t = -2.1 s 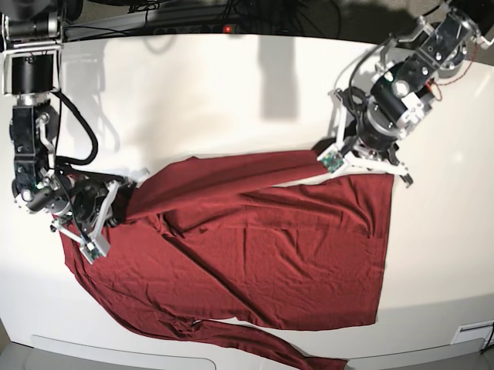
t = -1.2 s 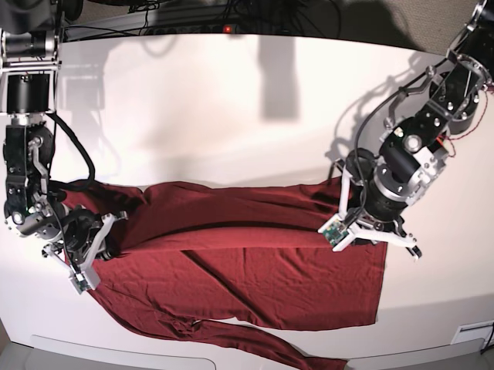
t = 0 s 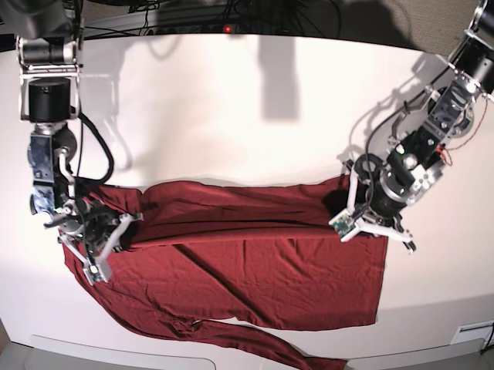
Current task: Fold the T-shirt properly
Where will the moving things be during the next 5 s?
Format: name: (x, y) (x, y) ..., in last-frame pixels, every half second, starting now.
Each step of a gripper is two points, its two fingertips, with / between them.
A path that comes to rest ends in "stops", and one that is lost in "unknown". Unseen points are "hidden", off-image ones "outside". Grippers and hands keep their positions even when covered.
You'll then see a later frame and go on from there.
robot's left gripper: (351, 232)/(350, 232) (357, 232)/(356, 231) (342, 234)/(341, 233) (336, 239)/(335, 238) (360, 258)/(354, 248) (364, 257)/(358, 248) (373, 260)/(365, 252) (347, 260)/(336, 255) (342, 215)/(331, 210) (349, 202)/(339, 199) (363, 187)/(353, 185)
robot's right gripper: (131, 252)/(130, 252) (144, 265)/(143, 265) (134, 266)/(133, 266) (135, 263)/(134, 263) (136, 260)/(135, 260) (135, 265)/(130, 267) (127, 281)/(113, 284) (128, 260)/(115, 262) (131, 221)/(118, 224) (130, 210)/(117, 212) (124, 197)/(111, 200)

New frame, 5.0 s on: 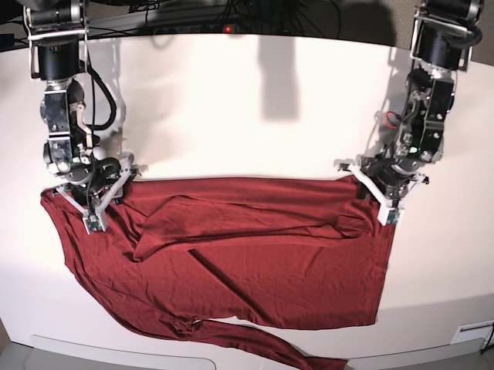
dark red long-sleeved shirt: (230, 256) (230, 245) (231, 227) (229, 202) (228, 177) (223, 160) stops
robot's left gripper: (363, 187)/(353, 185) (366, 166)/(355, 163) (377, 139)/(366, 136) (378, 108)/(368, 105) (371, 72)/(361, 68) (370, 57)/(359, 52) (369, 53)/(358, 47) (368, 57)/(358, 52) (368, 74)/(356, 68) stops
robot's right gripper: (124, 197)/(111, 200) (128, 172)/(115, 177) (128, 137)/(116, 142) (122, 98)/(109, 103) (121, 69)/(107, 75) (117, 50)/(103, 55) (117, 59)/(103, 64) (119, 64)/(105, 69) (123, 71)/(109, 77) (116, 64)/(102, 70) (87, 66)/(73, 71)

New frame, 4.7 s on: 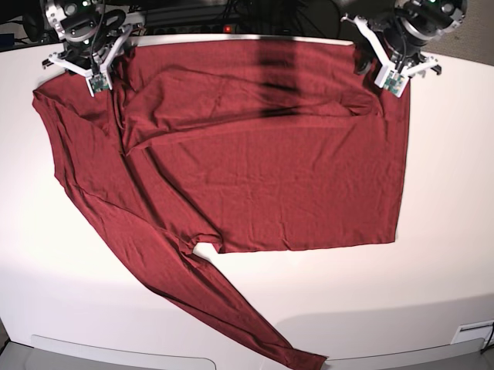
robot's left gripper: (367, 75)/(356, 68) (367, 75)/(356, 68) (369, 114)/(357, 107) (372, 137)/(350, 124) (380, 144)/(342, 121) (370, 149)/(331, 128) (371, 221)/(327, 203) (376, 255)/(330, 237) (389, 297)/(341, 280) (390, 322)/(348, 310) (402, 347)/(364, 338)
robot's right gripper: (112, 64)/(98, 70) (69, 69)/(55, 74) (72, 120)/(56, 124) (75, 136)/(54, 139) (85, 133)/(48, 139) (114, 165)/(79, 160) (148, 227)/(110, 235) (155, 254)/(119, 261) (157, 309)/(121, 314) (138, 365)/(95, 366) (214, 368)/outside

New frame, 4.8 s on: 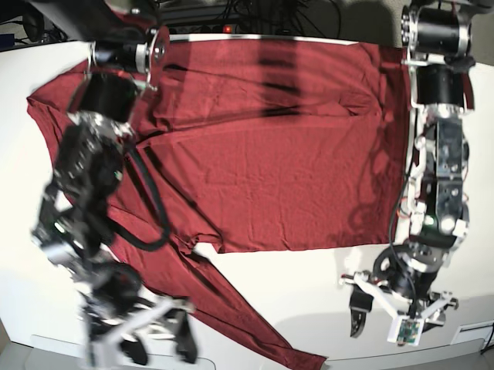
robot's left gripper: (392, 340)/(352, 330) (431, 349)/(396, 342) (452, 310)/(423, 307) (429, 259)/(402, 260) (404, 235)/(379, 236) (381, 227)/(356, 227) (373, 227)/(349, 229) (362, 220)/(361, 220) (363, 230)/(362, 230) stops
robot's right gripper: (194, 362)/outside outside (212, 349)/(177, 361) (215, 339)/(181, 352) (218, 329)/(185, 342) (216, 332)/(183, 343) (215, 331)/(182, 343) (204, 320)/(171, 332) (201, 248)/(171, 260) (200, 235)/(172, 247) (201, 232)/(193, 236)

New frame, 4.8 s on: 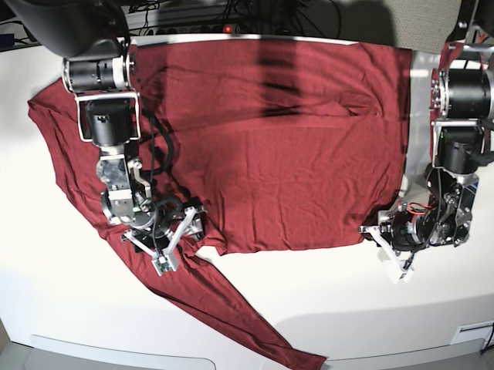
dark red long-sleeved shirt: (223, 156) (225, 162) (227, 168) (226, 167) (220, 154) (216, 147) (213, 141) (212, 140) stops
robot's left gripper: (363, 230)/(361, 230) (363, 233)/(361, 233) (373, 253)/(372, 253) (380, 243)/(378, 243) (387, 210)/(385, 210) (405, 183)/(403, 182) (399, 156)/(398, 155) (396, 148)/(395, 148) (403, 136)/(391, 131) (413, 143)/(397, 136) (413, 143)/(397, 137)
robot's right gripper: (211, 231)/(185, 243) (179, 234)/(178, 234) (167, 271)/(165, 272) (148, 234)/(147, 235) (151, 212)/(150, 213) (158, 188)/(157, 189) (149, 183)/(148, 184) (144, 166)/(143, 167) (150, 141)/(139, 151) (154, 148)/(136, 166) (153, 162)/(135, 181)

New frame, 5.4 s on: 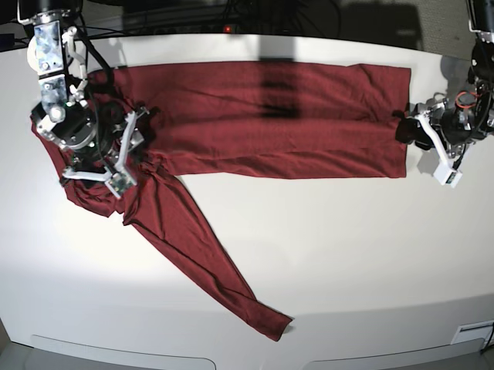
robot's left gripper: (413, 142)/(397, 136) (405, 181)/(389, 175) (386, 175)/(369, 170) (381, 165)/(363, 159) (380, 165)/(363, 159) (377, 160)/(361, 157) (390, 172)/(374, 168) (390, 172)/(373, 170) (388, 175)/(371, 172) (393, 222)/(374, 218) (377, 240)/(359, 237)
robot's right gripper: (143, 164)/(123, 183) (92, 198)/(69, 207) (134, 220)/(111, 228) (217, 195)/(197, 207) (201, 171)/(181, 183) (195, 175)/(175, 185) (191, 194)/(171, 202) (212, 235)/(192, 247) (183, 250)/(162, 254) (214, 202)/(196, 208) (212, 239)/(191, 252)

